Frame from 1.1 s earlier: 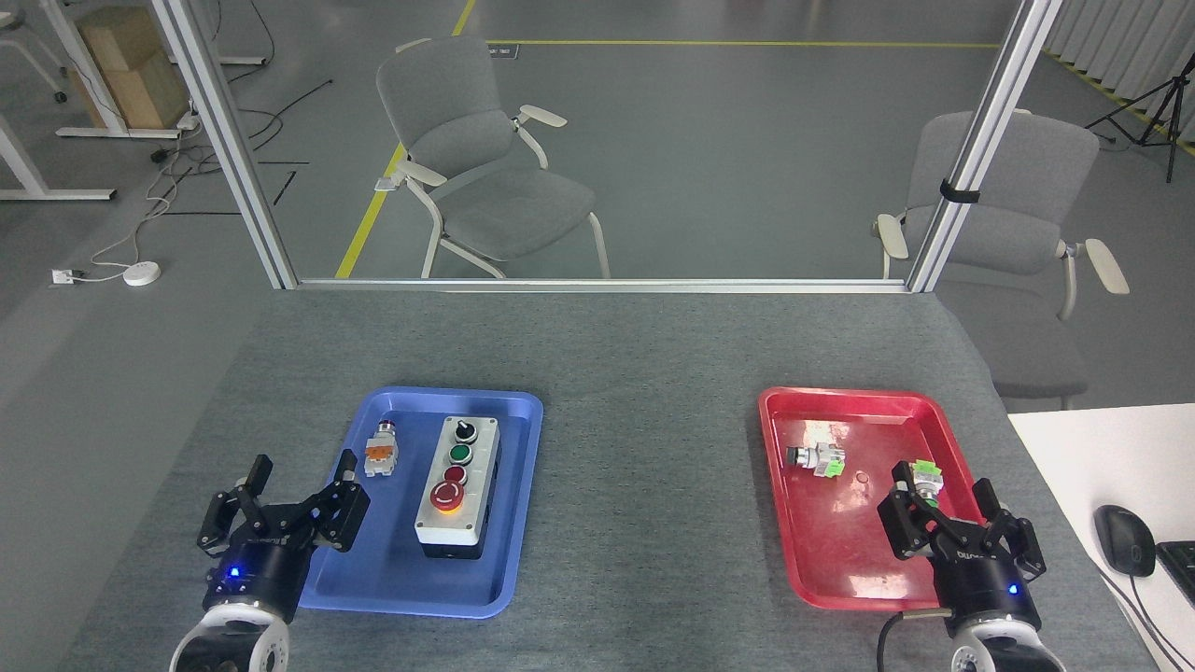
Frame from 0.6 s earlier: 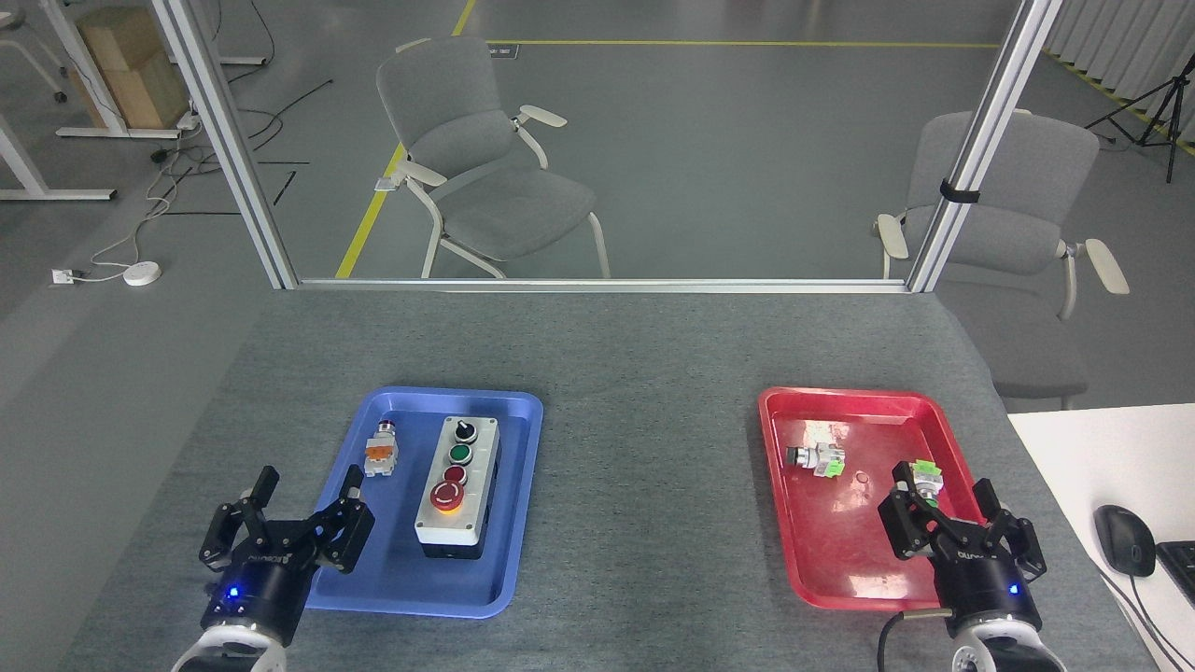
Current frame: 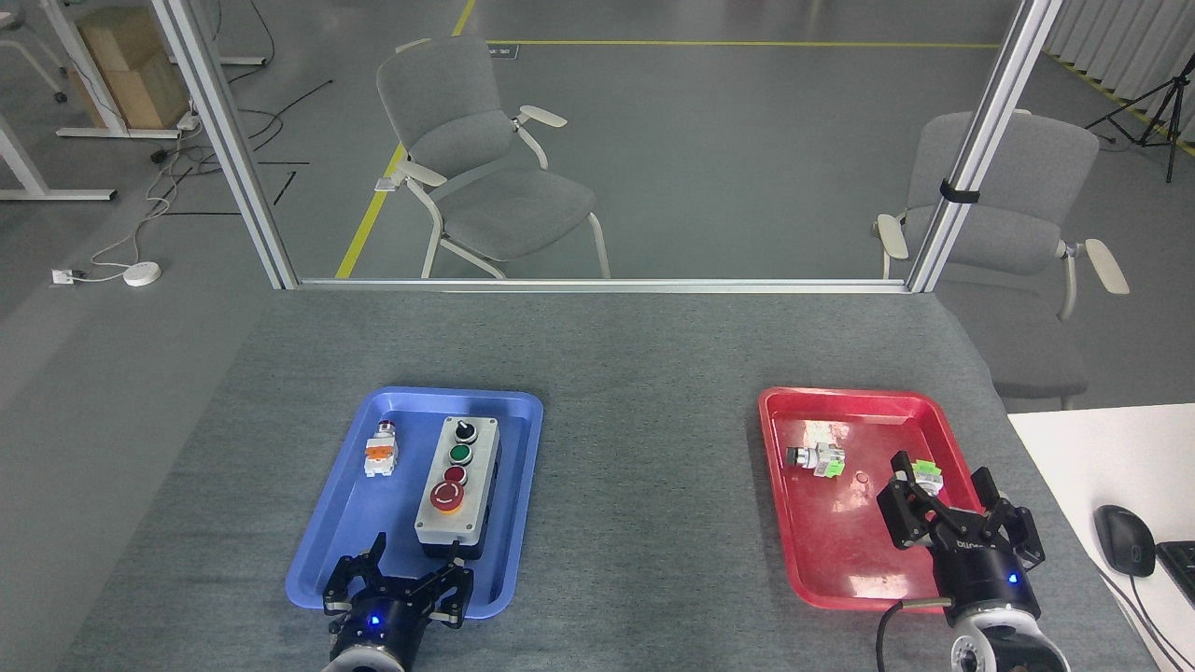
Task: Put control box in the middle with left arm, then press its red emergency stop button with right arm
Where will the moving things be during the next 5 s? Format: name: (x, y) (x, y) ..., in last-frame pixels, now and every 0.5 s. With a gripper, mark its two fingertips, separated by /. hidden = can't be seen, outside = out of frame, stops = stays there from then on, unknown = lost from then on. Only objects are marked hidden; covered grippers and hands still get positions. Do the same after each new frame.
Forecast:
grey control box with buttons: (457, 485) (459, 483) (463, 478) (465, 476) (471, 472) (472, 470) (466, 467) (456, 448) (442, 401) (589, 459) (643, 498)
robot's left gripper: (382, 538)/(450, 543) (383, 538)/(452, 539) (396, 526)/(466, 527) (410, 523)/(480, 527) (440, 523)/(509, 529) (433, 499)/(499, 503) (428, 484)/(493, 488) (457, 479)/(457, 479) (426, 419)/(426, 419) (590, 491)/(590, 491) (630, 513)/(630, 513)

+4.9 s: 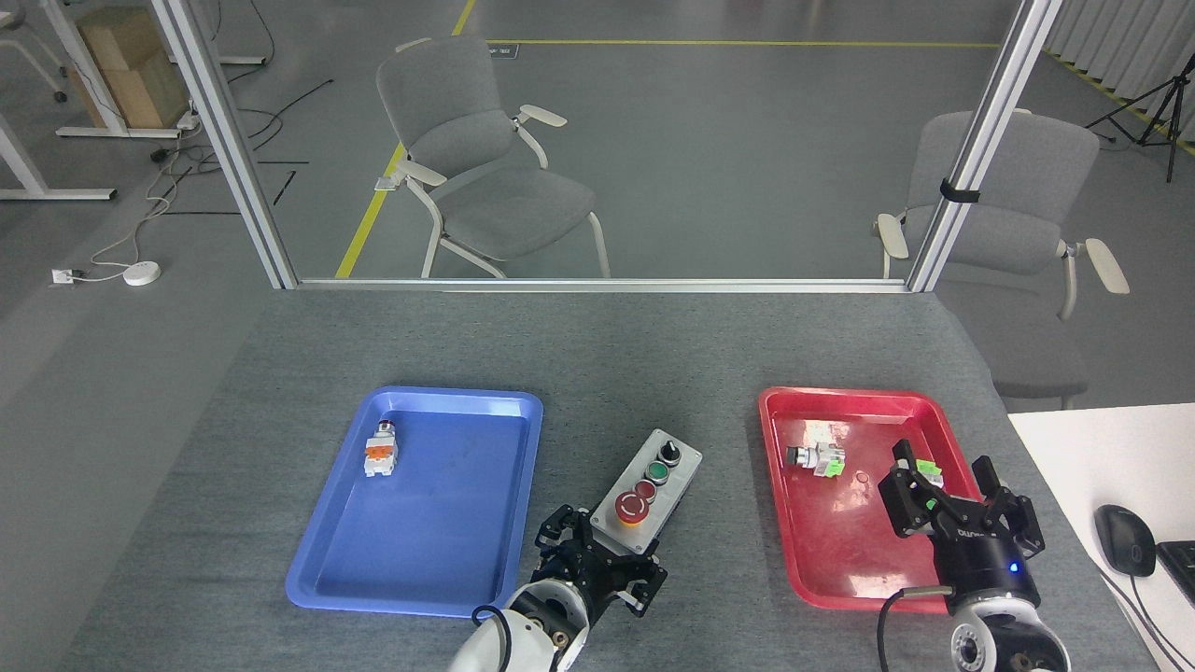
grey control box with buttons: (644, 498) (633, 493) (624, 493) stops
robot's left gripper: (632, 517)/(632, 517) (588, 489)/(648, 524) (529, 503)/(592, 536) (311, 449)/(385, 454) (235, 430)/(312, 421) (269, 444)/(340, 430) (275, 475)/(347, 461) (309, 503)/(382, 489) stops
robot's right gripper: (973, 454)/(900, 442) (976, 452)/(904, 440) (964, 440)/(917, 432) (883, 387)/(883, 387) (676, 403)/(676, 403) (612, 455)/(612, 455) (597, 477)/(597, 477) (597, 489)/(597, 489) (660, 402)/(599, 407) (811, 386)/(751, 377) (909, 485)/(838, 474)

